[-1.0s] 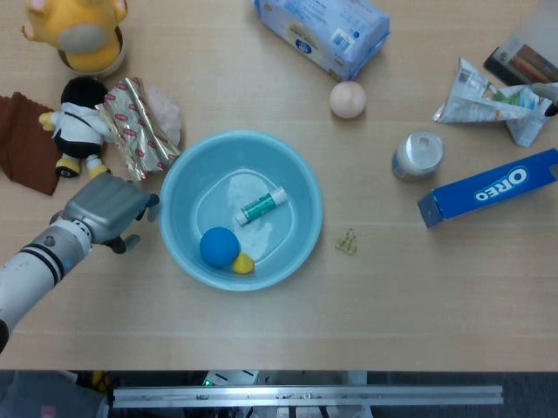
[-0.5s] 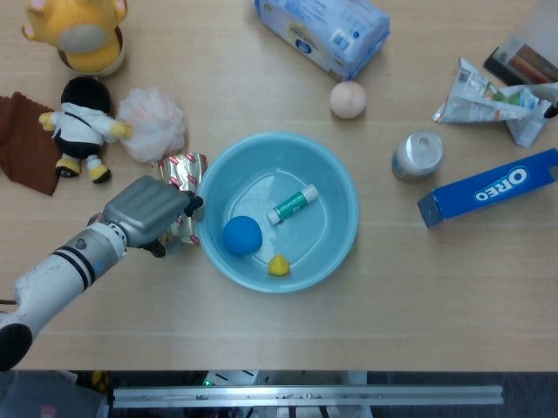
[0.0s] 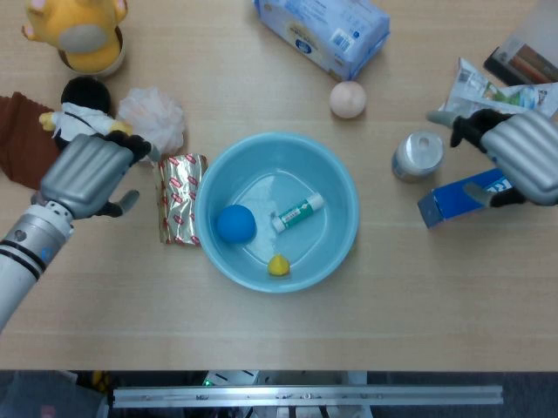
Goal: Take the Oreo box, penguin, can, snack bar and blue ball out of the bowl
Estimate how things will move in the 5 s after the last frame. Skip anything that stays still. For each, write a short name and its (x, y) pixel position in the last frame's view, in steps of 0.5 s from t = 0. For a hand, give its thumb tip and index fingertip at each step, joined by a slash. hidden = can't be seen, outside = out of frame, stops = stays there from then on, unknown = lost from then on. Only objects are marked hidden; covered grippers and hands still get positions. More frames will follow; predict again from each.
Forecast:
blue ball: (235, 224) (235, 223) (237, 229) (238, 232) (238, 232) (239, 234) (241, 237) (256, 212) (301, 164) (357, 133) (346, 135)
left robot hand: (136, 193)/(157, 159) (74, 181)/(81, 137) (56, 192)/(71, 146) (54, 198)/(69, 153) (51, 199)/(68, 154) (50, 202)/(68, 157) (49, 204)/(68, 160) (49, 204)/(69, 161) (55, 205)/(74, 162) (60, 208)/(79, 165) (59, 207)/(79, 165)
right robot hand: (466, 187)/(429, 116) (359, 217)/(317, 175) (299, 239)/(258, 204) (281, 240)/(242, 206) (268, 247)/(227, 210) (263, 251)/(221, 214) (262, 250)/(222, 217) (280, 227)/(240, 192) (325, 182)/(288, 143) (376, 152)/(349, 110) (363, 152)/(336, 114)

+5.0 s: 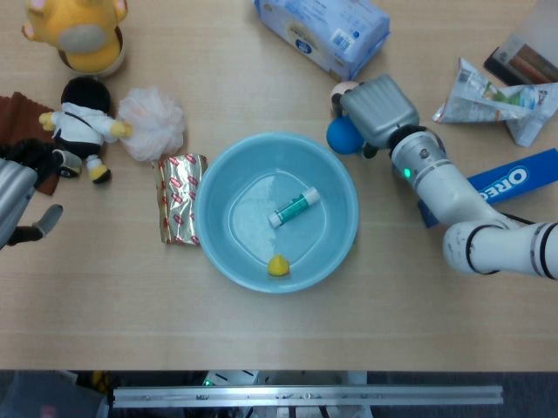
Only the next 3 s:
blue ball: (346, 135) (337, 143) (316, 135) (308, 111) (303, 102) (314, 106) (314, 108)
left robot hand: (59, 207)/(79, 165) (58, 206)/(78, 164) (54, 201)/(73, 157) (51, 199)/(71, 154) (16, 192)/(28, 145) outside outside
right robot hand: (363, 152)/(336, 114) (357, 160)/(320, 105) (355, 149)/(322, 97) (426, 141)/(394, 82) outside outside outside

